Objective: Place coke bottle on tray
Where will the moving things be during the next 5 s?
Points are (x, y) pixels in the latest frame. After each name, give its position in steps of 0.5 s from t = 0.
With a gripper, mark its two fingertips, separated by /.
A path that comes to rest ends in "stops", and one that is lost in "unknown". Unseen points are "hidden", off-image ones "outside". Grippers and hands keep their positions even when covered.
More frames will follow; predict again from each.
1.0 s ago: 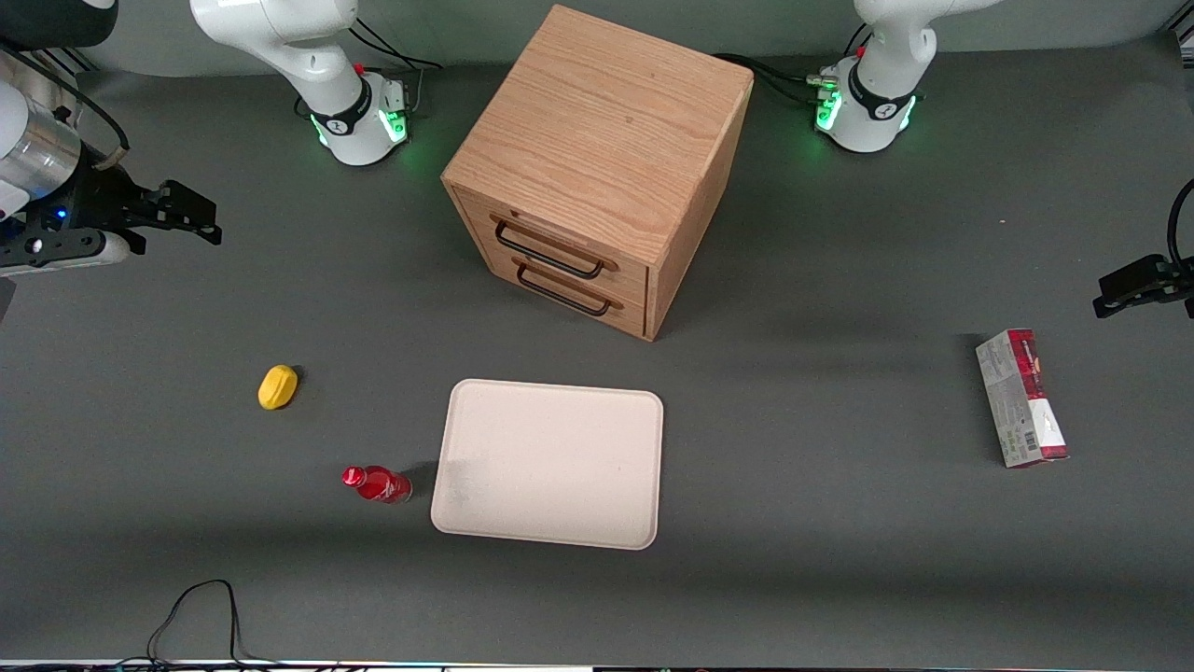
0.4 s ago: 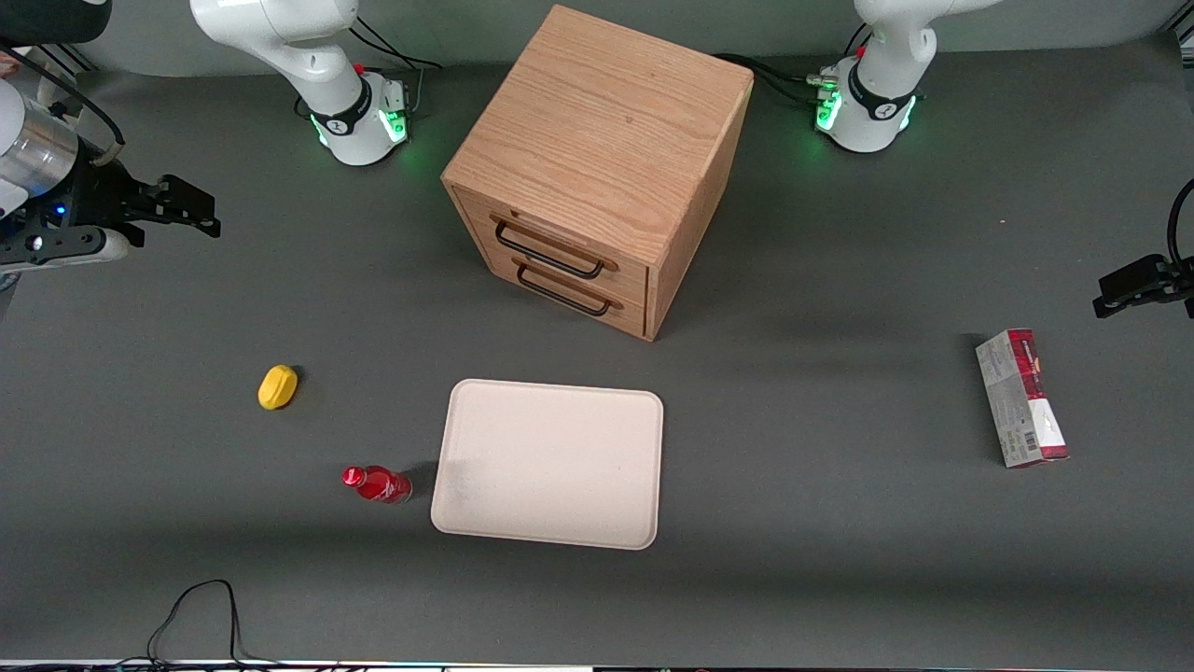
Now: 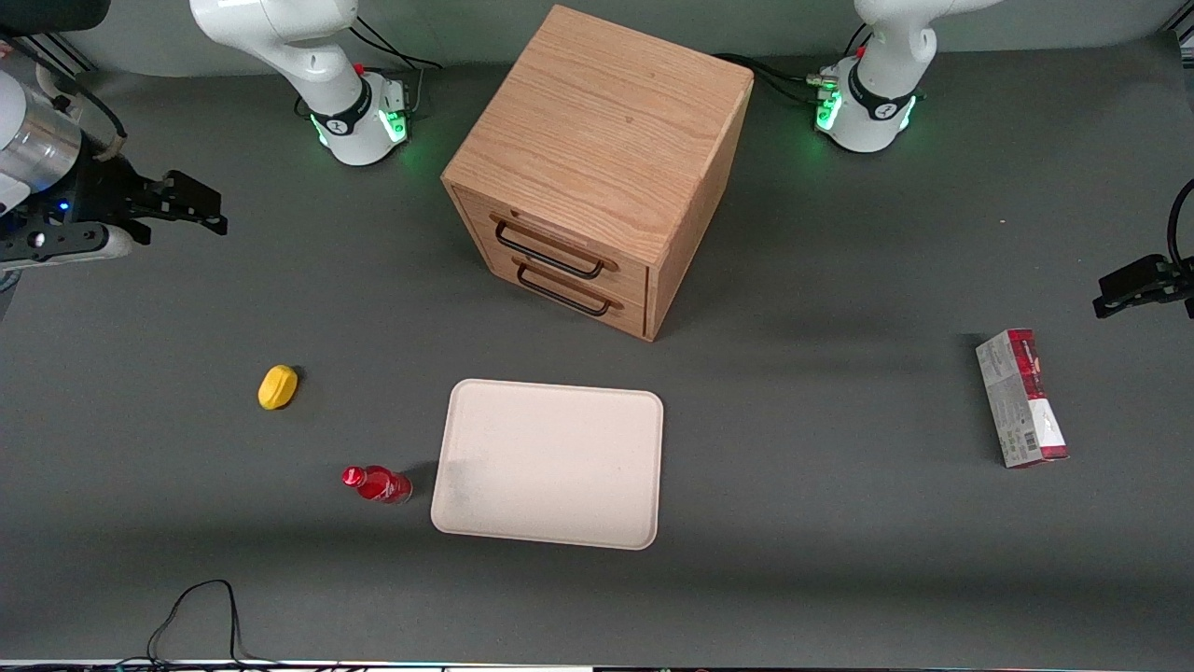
red coke bottle: (381, 485) (381, 485) (381, 485) (381, 485) (381, 485) (381, 485) (381, 485) (381, 485) (381, 485) (326, 410) (266, 329)
gripper: (153, 238)/(222, 229) (234, 252)/(309, 245) (234, 294)/(307, 290) (285, 418)/(348, 418) (314, 461)/(373, 463) (328, 475)/(384, 476) (329, 478)/(384, 479) (344, 479)/(374, 479) (351, 479)/(370, 479) (322, 451)/(342, 452) (225, 340)/(249, 339)

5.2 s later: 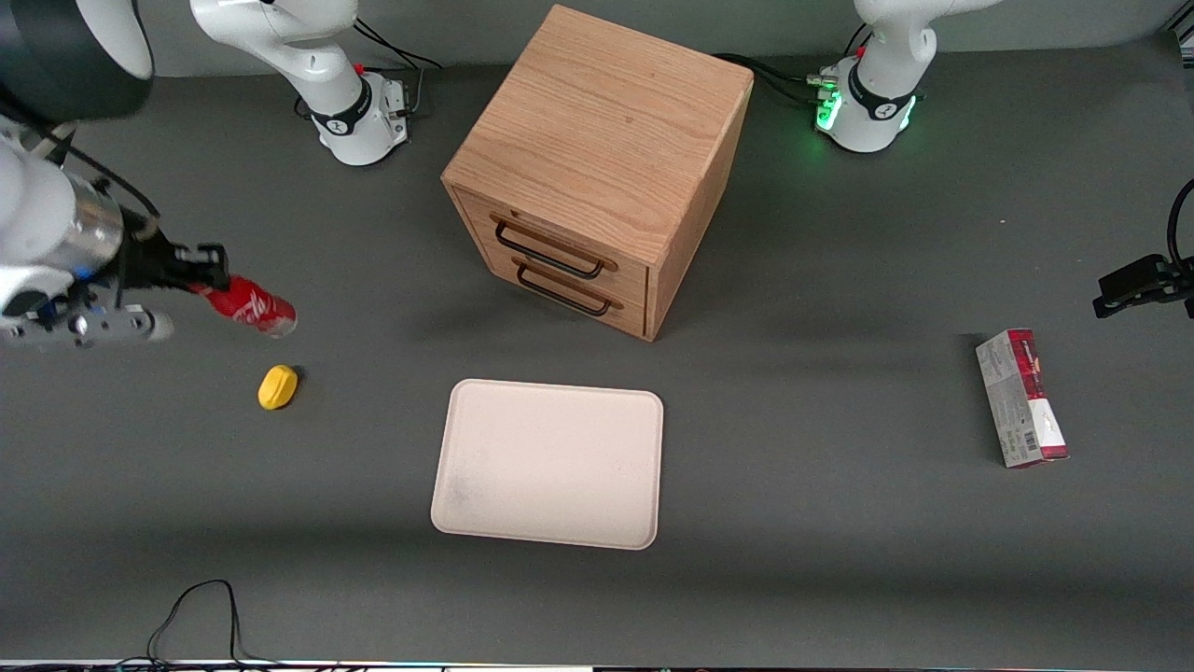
red coke bottle: (246, 302) (252, 281) (337, 351) (437, 439) (450, 478) stops
gripper: (204, 292)/(228, 290) (202, 258)/(226, 256) (302, 338)/(325, 339) (410, 429)/(431, 432) (426, 470)/(445, 474) (424, 474)/(442, 478) (421, 473)/(447, 478) (402, 471)/(458, 482) (396, 469)/(452, 481) (287, 418)/(352, 417) (175, 304)/(242, 297)

